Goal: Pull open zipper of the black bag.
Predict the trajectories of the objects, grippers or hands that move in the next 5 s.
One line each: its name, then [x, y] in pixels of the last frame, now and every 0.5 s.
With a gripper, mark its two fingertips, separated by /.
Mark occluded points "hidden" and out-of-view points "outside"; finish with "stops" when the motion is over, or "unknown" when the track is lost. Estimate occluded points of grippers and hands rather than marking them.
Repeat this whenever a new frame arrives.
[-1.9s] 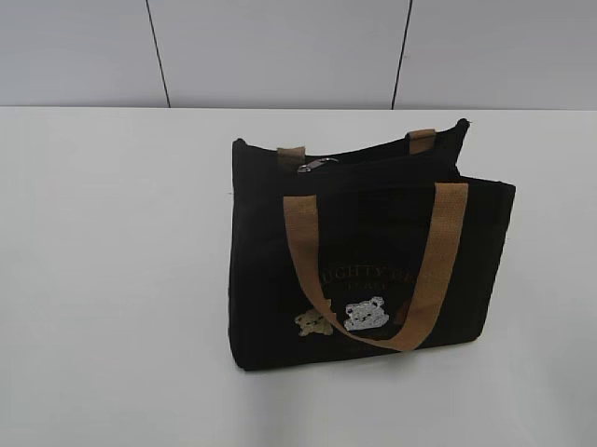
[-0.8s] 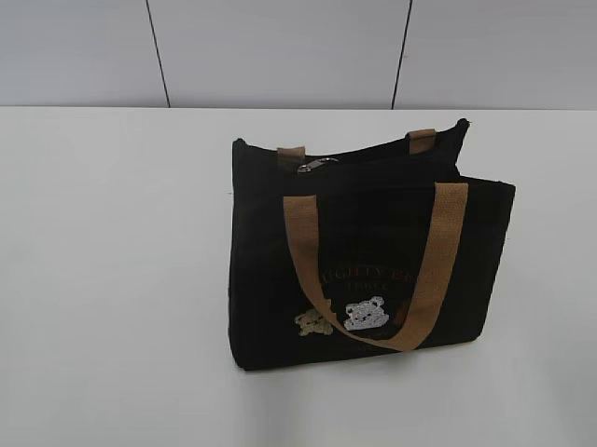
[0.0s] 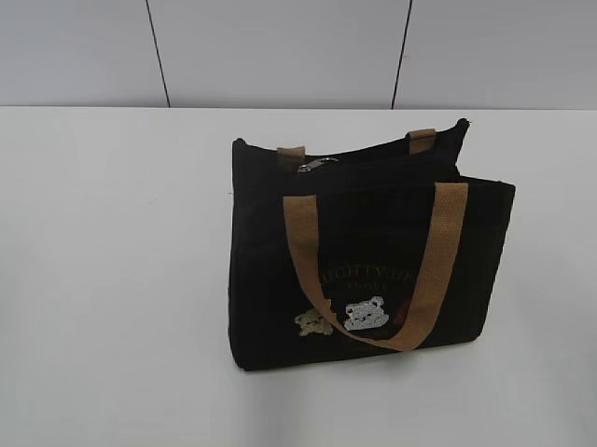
robot's left gripper: outside outside [49, 115]/[72, 141] [139, 135]/[150, 164] [197, 127]/[202, 156] [243, 135]/[246, 166] [250, 137]/[253, 159] [253, 146]/[253, 151] stops
robot's right gripper: outside outside outside [503, 33]/outside [420, 33]/outside [347, 52]/[357, 14] [339, 73]/[348, 38] [366, 77]/[364, 51] [324, 131]/[316, 104] [305, 166]/[296, 141] [294, 173]/[285, 148]

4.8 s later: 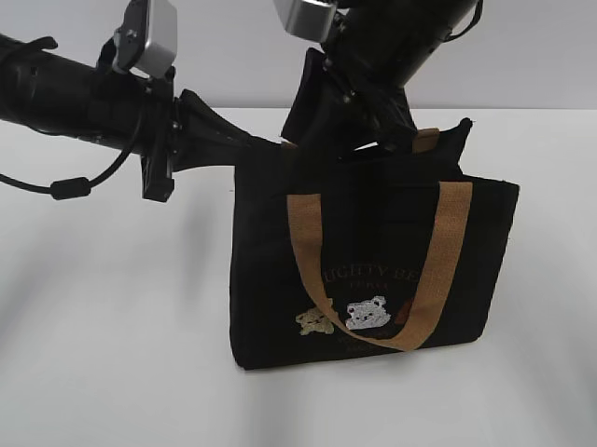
robot's right gripper: [298, 165]/[289, 140] [293, 176]/[284, 151] [293, 176]/[285, 151] [296, 167]/[296, 165] [310, 163]/[310, 163] [355, 137]/[355, 137] [319, 145]/[314, 124] [319, 163]/[310, 142] [304, 188]/[294, 168] [302, 186]/[298, 178] [322, 167]/[320, 160]

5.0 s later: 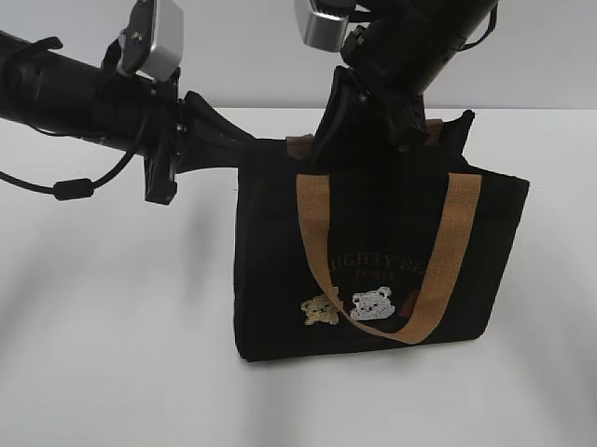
black tote bag: [371, 243] [367, 231] stops
silver zipper pull: hidden [390, 126] [438, 115] [471, 107] hidden hidden hidden hidden hidden hidden hidden
robot's left gripper: [254, 151]/[254, 156] [257, 142]/[257, 147] [252, 142]/[253, 146] [250, 138]/[251, 145] [212, 63]/[232, 95] [55, 53]/[89, 68] outside outside outside outside outside
robot's right gripper: [325, 165]/[323, 157] [370, 141]/[369, 136] [477, 124]/[477, 124] [470, 109]/[470, 104] [503, 46]/[513, 25] outside outside outside outside outside outside

